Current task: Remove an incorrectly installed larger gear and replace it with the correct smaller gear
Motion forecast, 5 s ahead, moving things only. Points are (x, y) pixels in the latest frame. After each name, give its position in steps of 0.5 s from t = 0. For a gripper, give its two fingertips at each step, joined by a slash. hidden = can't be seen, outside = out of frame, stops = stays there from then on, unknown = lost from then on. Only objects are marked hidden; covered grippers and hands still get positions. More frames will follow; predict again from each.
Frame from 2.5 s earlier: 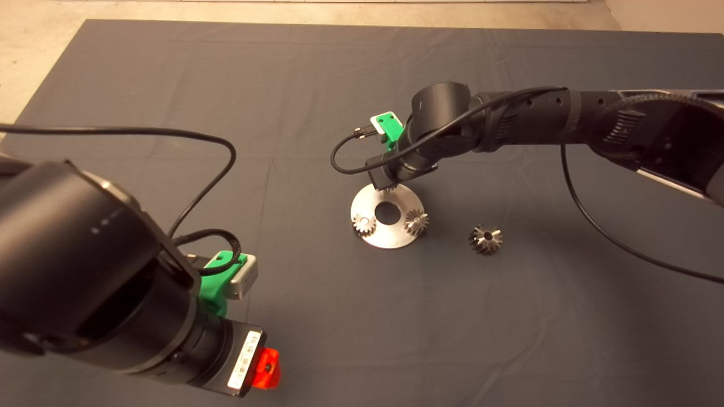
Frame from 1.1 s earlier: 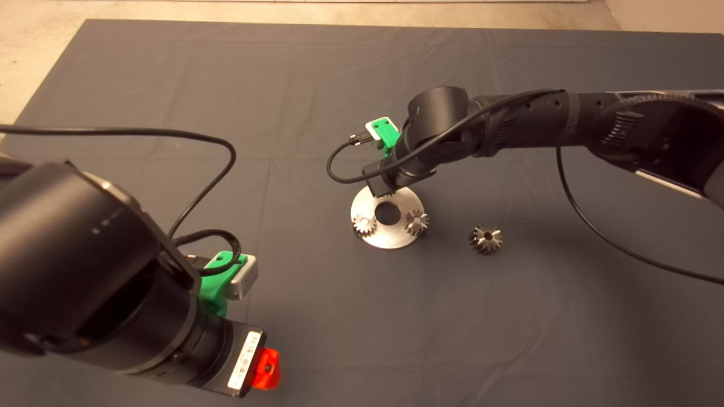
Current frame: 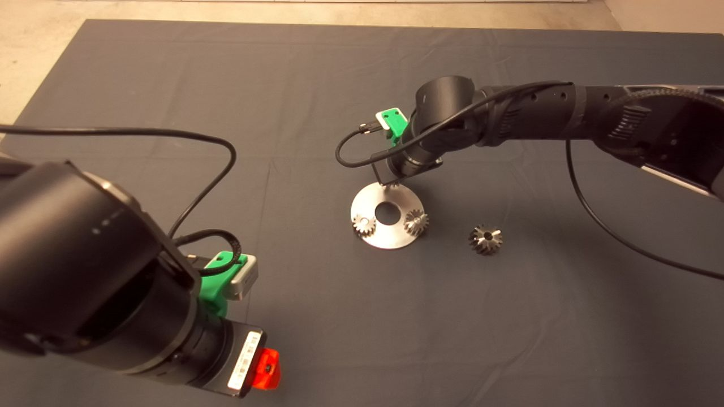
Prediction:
robot's right gripper: (387, 180)/(404, 175) (387, 180)/(403, 175) (385, 181)/(402, 175) (379, 183)/(396, 178) (379, 184)/(396, 178) (379, 184)/(396, 178) (379, 184)/(396, 178) (378, 184)/(398, 177) (368, 169)/(394, 158) (442, 192)/(475, 174) (549, 286)/(589, 261)

